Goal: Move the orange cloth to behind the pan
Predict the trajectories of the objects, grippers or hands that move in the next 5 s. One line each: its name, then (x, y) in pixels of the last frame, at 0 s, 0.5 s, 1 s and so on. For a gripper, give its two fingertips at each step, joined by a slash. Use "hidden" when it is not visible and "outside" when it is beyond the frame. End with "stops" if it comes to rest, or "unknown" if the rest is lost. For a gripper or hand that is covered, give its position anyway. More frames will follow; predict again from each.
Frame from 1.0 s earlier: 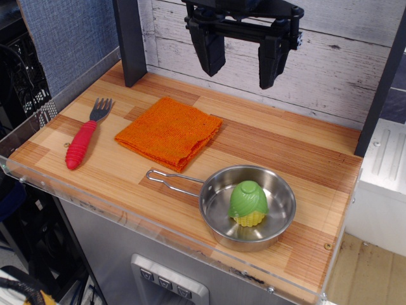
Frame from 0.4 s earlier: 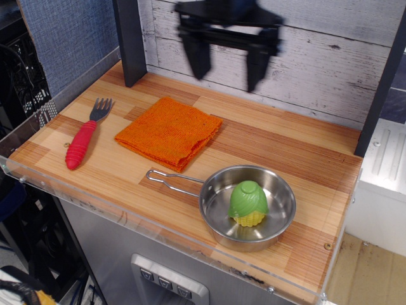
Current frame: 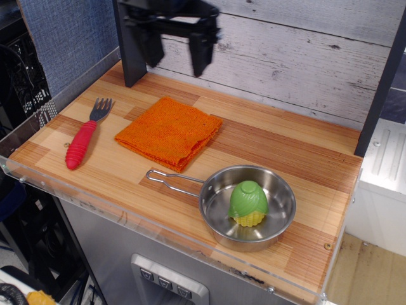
orange cloth: (169, 133) (169, 133) (169, 133) (169, 133) (170, 132) (176, 131) (206, 137) (255, 151) (289, 161) (295, 169) (301, 176)
steel pan: (243, 207) (243, 207) (243, 207) (243, 207) (243, 207) (243, 207) (243, 207) (242, 209) (242, 209) (241, 213) (239, 217)
green and yellow toy corn: (248, 203) (248, 203) (248, 203) (248, 203) (248, 203) (248, 203) (248, 204) (248, 206) (248, 206) (246, 211) (244, 217)
black gripper: (153, 66)/(197, 76) (133, 96)/(173, 107) (136, 121)/(173, 133) (142, 128)/(178, 139) (144, 130)/(179, 141) (149, 130)/(185, 140) (178, 139)/(218, 149) (225, 153)/(268, 164) (257, 164)/(303, 173) (252, 133)/(304, 142) (248, 102)/(304, 111)

